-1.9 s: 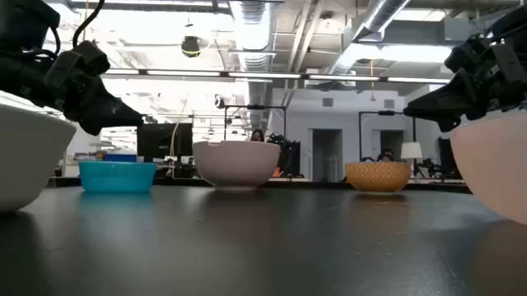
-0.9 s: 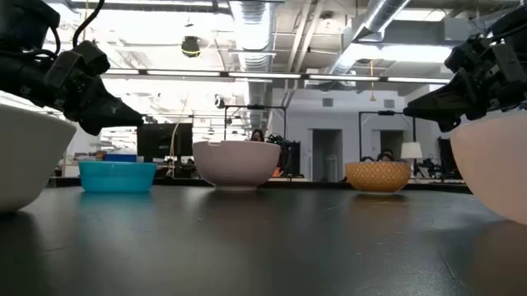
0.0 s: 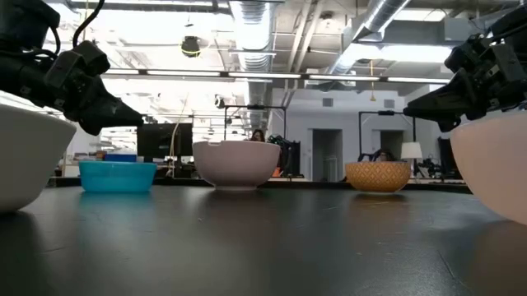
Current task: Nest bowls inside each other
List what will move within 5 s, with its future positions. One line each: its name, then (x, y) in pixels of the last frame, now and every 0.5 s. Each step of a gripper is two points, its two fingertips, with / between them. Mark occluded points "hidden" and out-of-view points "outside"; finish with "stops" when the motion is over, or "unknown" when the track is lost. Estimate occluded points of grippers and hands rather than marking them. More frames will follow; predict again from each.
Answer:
peach plastic bowl: (499, 166) (499, 166) (499, 166) (499, 166) (499, 166) (499, 166) (499, 165) (427, 97) (261, 42) (243, 97) (234, 136)
right gripper: (403, 112)/(408, 105) (403, 112)/(408, 105) (397, 86)/(400, 76) (375, 77)/(377, 67) (398, 98)/(393, 88) (451, 137)/(436, 128) (488, 173)/(467, 166) (429, 108)/(425, 111) (297, 58)/(303, 62) (275, 107)/(280, 110) (260, 136)/(267, 139)

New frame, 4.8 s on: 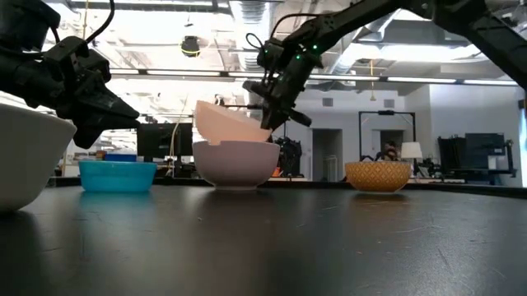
peach plastic bowl: (231, 130) (238, 145) (240, 151) (238, 152) stops
right gripper: (262, 136)/(266, 138) (258, 136)/(268, 139) (257, 137)/(269, 140) (258, 138)/(267, 140) (260, 139)/(266, 140) (260, 140)/(266, 140) (262, 140)/(267, 140) (264, 140)/(270, 140) (267, 140)/(272, 140) (225, 130)/(240, 133) (153, 112)/(183, 120)

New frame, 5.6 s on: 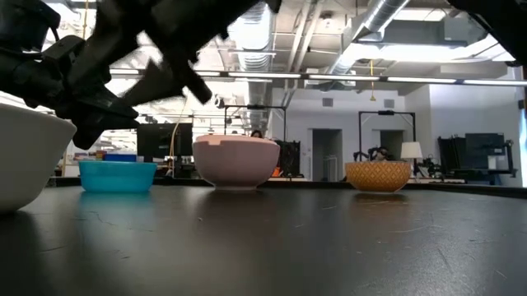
off-white bowl: (26, 156) (30, 157) (34, 158) (82, 85) (157, 69) (224, 100) (231, 125) (233, 136) (236, 143) (237, 150) (237, 154)
right gripper: (68, 90)/(115, 105) (71, 123)/(107, 140) (75, 156)/(98, 174) (144, 93)/(151, 99) (208, 71)/(214, 75) (250, 97)/(254, 100) (254, 120)/(258, 123) (254, 131)/(259, 133) (254, 135)/(260, 136) (254, 135)/(261, 137) (258, 135)/(268, 138)

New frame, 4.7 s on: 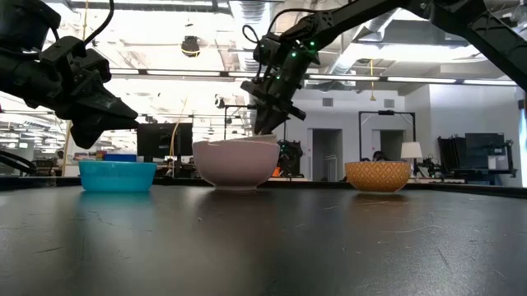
right gripper: (254, 136)/(262, 138) (261, 134)/(272, 137) (257, 134)/(264, 136) (253, 139)/(260, 141) (222, 123)/(227, 124) (218, 127)/(224, 129) (217, 131)/(223, 132) (295, 98)/(299, 99) (341, 118)/(350, 119) (379, 152)/(395, 153) (400, 183)/(409, 185)

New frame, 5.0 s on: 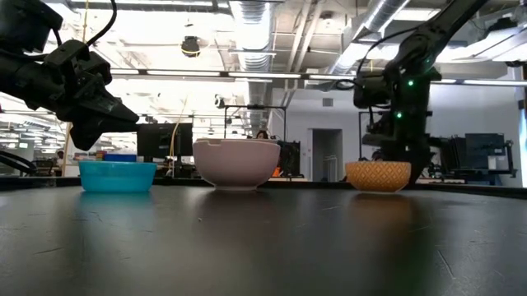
orange patterned bowl: (378, 177) (347, 146) (250, 84) (231, 132) (233, 145) hidden hidden hidden hidden hidden hidden
blue plastic bowl: (118, 177) (118, 177) (118, 177) (118, 177) (118, 177) (118, 177) (118, 177) (118, 177) (118, 177) (118, 177) (105, 176)
left gripper: (139, 128)/(139, 118) (139, 128)/(139, 118) (139, 128)/(139, 118) (139, 128)/(139, 118) (139, 128)/(139, 118) (139, 128)/(139, 118) (140, 128)/(139, 118) (141, 128)/(140, 118) (140, 106)/(137, 97) (136, 49)/(129, 37) (134, 49)/(127, 37)
right gripper: (400, 183)/(409, 185) (368, 148)/(375, 150) (268, 89)/(273, 92) (249, 136)/(254, 137) (248, 148)/(253, 150) (247, 144)/(258, 147) (221, 123)/(232, 128) (164, 92)/(174, 99) (138, 112)/(144, 116) (121, 142)/(128, 145) (99, 147)/(106, 150)

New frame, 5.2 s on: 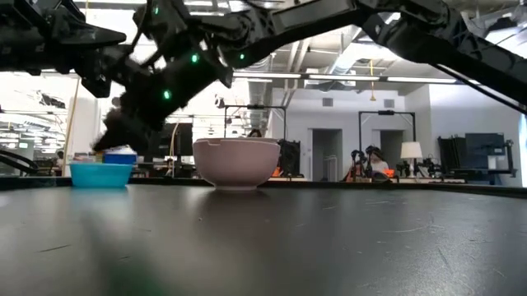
blue plastic bowl: (100, 175) (100, 175) (100, 175) (100, 175) (100, 175) (105, 176) (124, 172) (131, 174) (134, 177) (147, 177) (160, 177)
left gripper: (133, 49)/(127, 37) (140, 64)/(136, 54) (135, 107)/(139, 102) (126, 154)/(129, 152) (125, 171)/(118, 168) (122, 179)/(119, 175) (122, 176)/(122, 170) (108, 168)/(117, 165) (93, 156)/(111, 159) (107, 133)/(120, 133) (121, 110)/(128, 108)
right gripper: (92, 148)/(99, 151) (198, 92)/(203, 95) (262, 58)/(266, 61) (302, 79)/(307, 82) (301, 80)/(306, 84) (298, 80)/(303, 82) (292, 76)/(297, 79) (255, 86)/(260, 91) (212, 103)/(218, 111) (195, 128)/(201, 131) (179, 153)/(185, 152)

